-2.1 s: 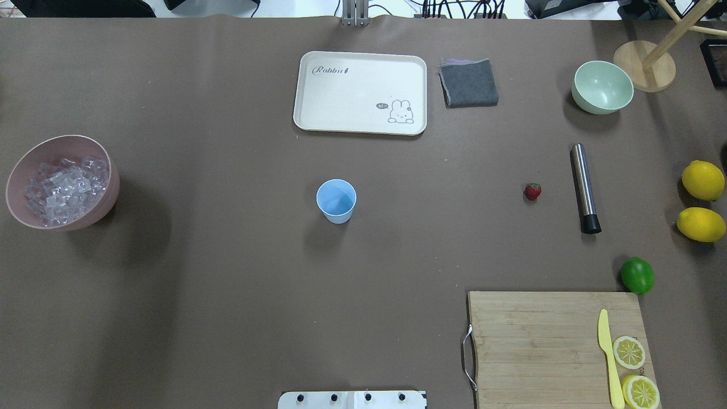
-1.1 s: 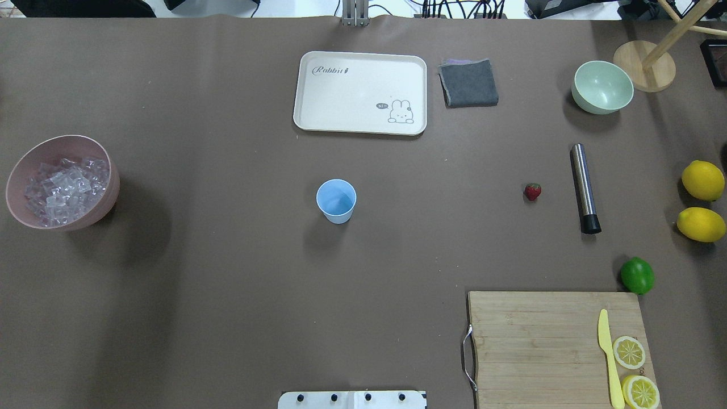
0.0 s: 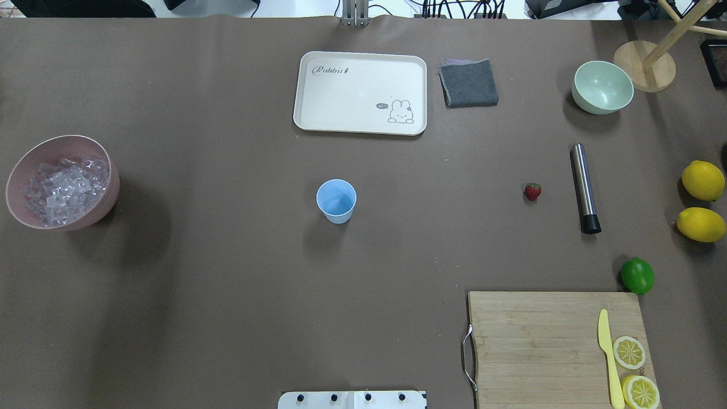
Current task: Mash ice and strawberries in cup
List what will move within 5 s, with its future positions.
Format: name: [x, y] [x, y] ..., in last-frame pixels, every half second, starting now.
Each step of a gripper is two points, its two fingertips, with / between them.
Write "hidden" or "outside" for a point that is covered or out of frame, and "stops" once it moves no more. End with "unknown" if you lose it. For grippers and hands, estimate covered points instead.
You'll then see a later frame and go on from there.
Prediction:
robot's left gripper: outside outside outside outside outside outside outside outside [2, 141]/[49, 147] [26, 156]/[71, 161] [45, 167]/[87, 171]

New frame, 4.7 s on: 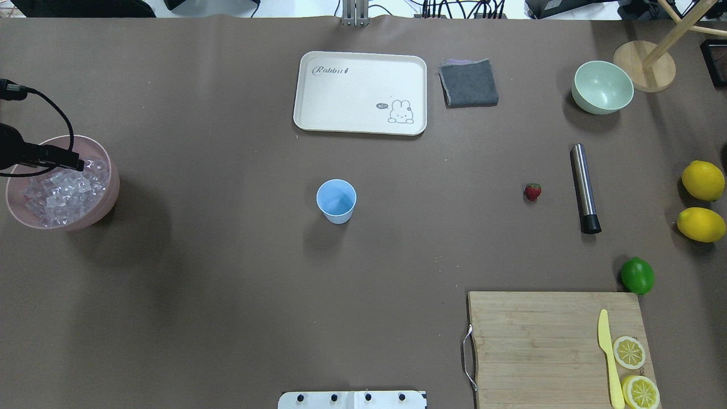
clear ice cube: [77, 190] [77, 190] [77, 190] [77, 190] [77, 190] [76, 190] [75, 191] [71, 184] [65, 163] [68, 131] [188, 135]
robot's left gripper: [37, 161]/[80, 165] [45, 170]/[87, 174] [40, 178]/[82, 183] [37, 185]/[80, 190] [40, 185]/[83, 190] [47, 186]/[87, 192] [60, 188]/[81, 191] [59, 183]/[76, 185] [41, 164]/[58, 166] [49, 131]/[67, 132] [176, 127]/[192, 125]

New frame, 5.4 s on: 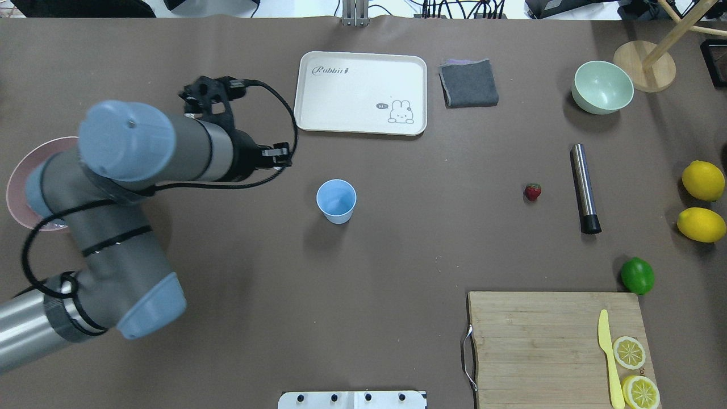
clear ice cube: [284, 160] [333, 183] [353, 192] [342, 202] stops
robot's left gripper: [268, 162]/[285, 159] [324, 192]/[341, 190] [329, 194]/[346, 192] [320, 193]/[352, 190] [284, 172]/[329, 171] [166, 140]/[214, 147] [62, 155]/[113, 162] [11, 182]/[59, 185] [20, 185]/[64, 185] [30, 192]/[73, 192] [38, 200]/[79, 201]

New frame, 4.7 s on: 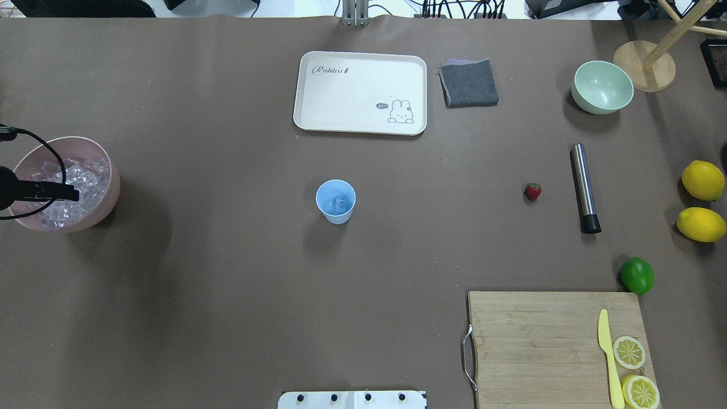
clear ice cube: [67, 208] [67, 208] [67, 208] [67, 208] [62, 203] [97, 149] [137, 89] [260, 120] [333, 165] [348, 189] [339, 198]
robot's left gripper: [34, 195]/[77, 196] [38, 201]/[79, 202] [40, 204]/[78, 205] [56, 206]/[69, 207] [54, 203]/[66, 203] [30, 154]/[43, 153] [119, 88]/[131, 86] [257, 123]/[270, 120] [320, 170]/[333, 168] [332, 195]/[344, 194] [322, 198]/[355, 197]

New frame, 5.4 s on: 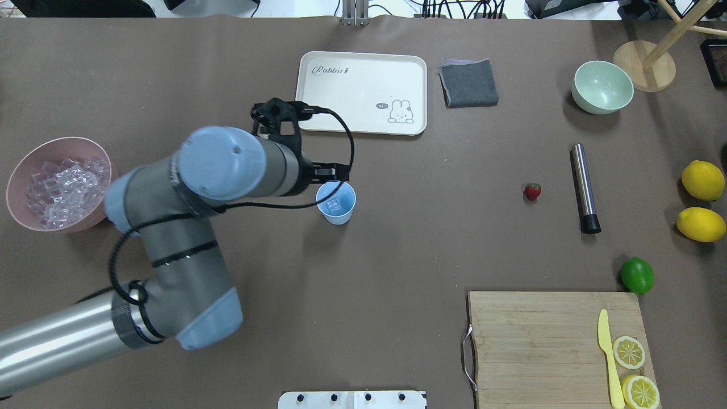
clear ice cube: [80, 184] [80, 184] [80, 184] [80, 184] [80, 184] [80, 184] [80, 184] [80, 184] [78, 184] [74, 180] [68, 157]
robot's left gripper: [295, 176]/[339, 176] [157, 129]/[203, 138] [65, 127]/[106, 148] [54, 150]/[88, 170] [44, 164]/[76, 183] [47, 168]/[76, 185] [52, 169]/[80, 185] [55, 169]/[81, 184] [56, 170]/[81, 184] [63, 175]/[76, 182] [64, 175]/[72, 179]

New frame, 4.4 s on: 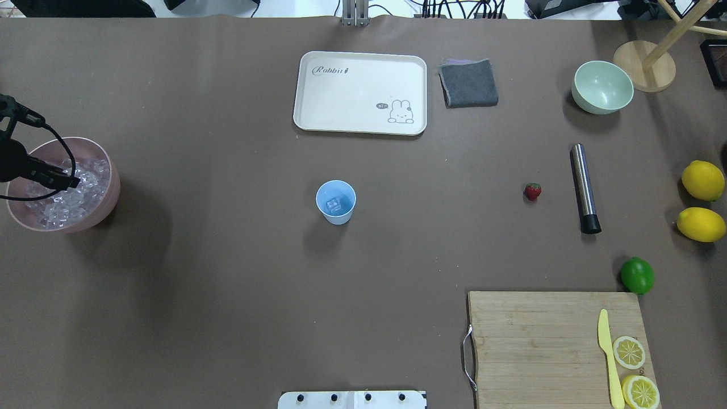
clear ice cube: [75, 185] [69, 162] [63, 138] [115, 94] [262, 130] [338, 180] [346, 199] [343, 205] stops
robot's left gripper: [60, 174]/[78, 183] [65, 176]/[73, 181] [47, 149]/[55, 153] [110, 91]/[119, 92] [264, 128]/[274, 128] [326, 178]/[336, 178] [334, 194]/[344, 194] [316, 191]/[350, 191] [251, 138]/[294, 142] [84, 89]/[130, 98] [40, 92]/[86, 103]
robot's right gripper: outside outside outside outside outside outside outside outside outside [697, 130]/outside [550, 152]/[586, 145]

